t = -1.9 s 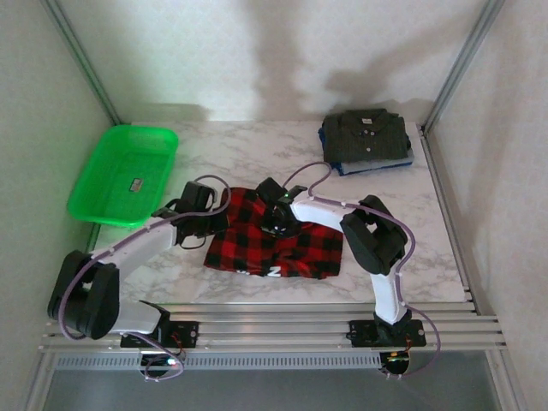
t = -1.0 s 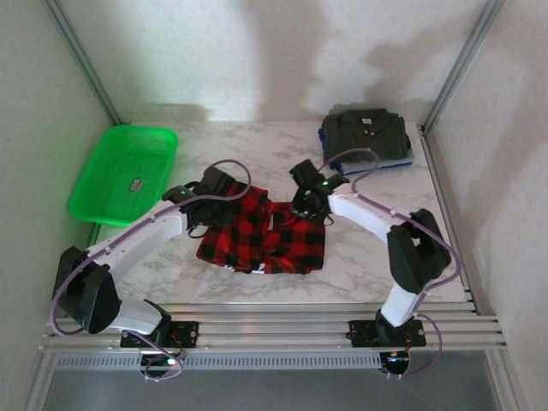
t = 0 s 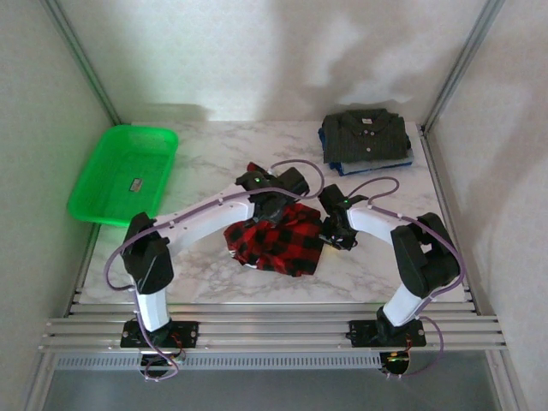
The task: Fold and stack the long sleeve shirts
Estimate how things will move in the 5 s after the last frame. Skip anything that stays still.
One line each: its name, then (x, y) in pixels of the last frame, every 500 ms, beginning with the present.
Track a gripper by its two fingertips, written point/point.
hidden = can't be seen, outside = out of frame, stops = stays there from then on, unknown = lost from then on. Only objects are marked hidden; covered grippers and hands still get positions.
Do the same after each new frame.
red and black plaid shirt: (276, 229) (290, 233) (293, 237) (296, 240) (296, 241) (296, 241) (298, 241) (300, 233) (301, 226) stops
robot's left gripper: (261, 206)/(263, 207) (292, 223)/(295, 224) (307, 239)/(309, 239) (315, 246)/(327, 246) (313, 223)/(339, 217) (310, 184)/(316, 182) (318, 210)/(321, 210) (310, 199)/(315, 198) (296, 163)/(318, 154) (252, 208)/(271, 196) (263, 216)/(280, 204)
robot's right gripper: (330, 244)/(331, 245) (330, 245)/(331, 245) (330, 245)/(331, 245) (330, 244)/(331, 245) (335, 236)/(345, 242) (307, 236)/(320, 242) (286, 260)/(292, 263) (314, 276)/(320, 278) (310, 231)/(327, 240) (307, 210)/(329, 214) (311, 217)/(334, 220)

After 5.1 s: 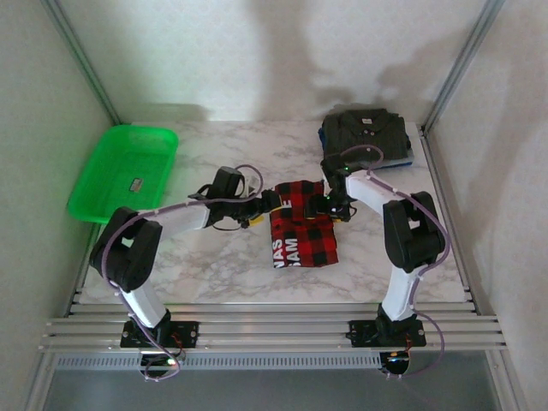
red and black plaid shirt: (303, 224) (294, 223) (300, 221) (313, 220) (319, 220) (297, 229) (297, 229) (293, 228) (281, 223) stops
robot's left gripper: (264, 218)/(281, 206) (267, 225)/(286, 214) (261, 217)/(280, 206) (228, 157)/(246, 144) (214, 176)/(233, 162) (207, 181)/(227, 167) (241, 212)/(259, 201) (273, 229)/(287, 223) (273, 205)/(279, 206) (279, 181)/(296, 186) (255, 174)/(276, 173)
robot's right gripper: (311, 217)/(333, 220) (297, 215)/(311, 218) (316, 214)/(317, 214) (378, 188)/(379, 188) (307, 212)/(308, 212) (249, 224)/(271, 222) (308, 193)/(326, 199) (317, 238)/(323, 241) (274, 240)/(286, 246) (315, 210)/(336, 204) (309, 208)/(326, 202)

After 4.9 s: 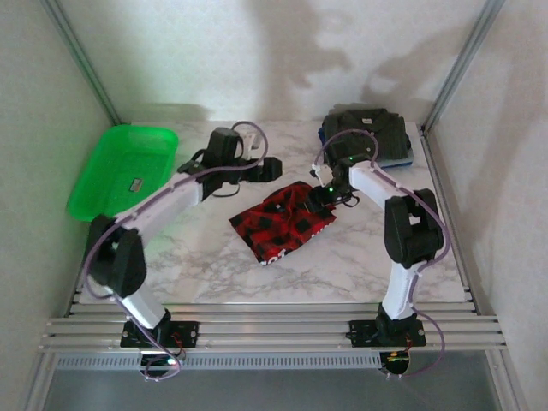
red and black plaid shirt: (283, 223) (283, 222) (281, 222) (300, 181) (319, 154) (340, 136) (357, 132) (363, 136) (368, 136) stops
robot's left gripper: (260, 168)/(281, 168) (236, 223)/(256, 211) (242, 219)/(261, 208) (241, 180)/(261, 169) (230, 148)/(254, 137) (220, 135)/(246, 124) (210, 139)/(237, 128) (192, 140)/(220, 128) (157, 141)/(185, 123) (126, 168)/(152, 146) (135, 225)/(163, 211)
robot's right gripper: (311, 208)/(329, 202) (303, 209)/(321, 205) (302, 215)/(307, 214) (319, 175)/(320, 174) (337, 118)/(339, 117) (355, 106)/(357, 106) (385, 120)/(386, 120) (392, 135)/(393, 135) (397, 134)/(417, 144) (419, 137)/(443, 154) (380, 196)/(411, 203)

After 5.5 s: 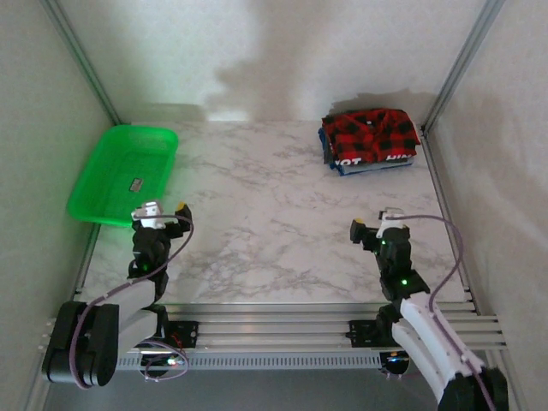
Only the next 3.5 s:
robot's left gripper: (150, 209)/(180, 203) (144, 205)/(174, 199) (148, 194)/(177, 191) stops
robot's right gripper: (360, 220)/(391, 224) (362, 213)/(394, 216) (354, 208)/(385, 208) (370, 199)/(399, 205) (362, 197)/(391, 201) stops

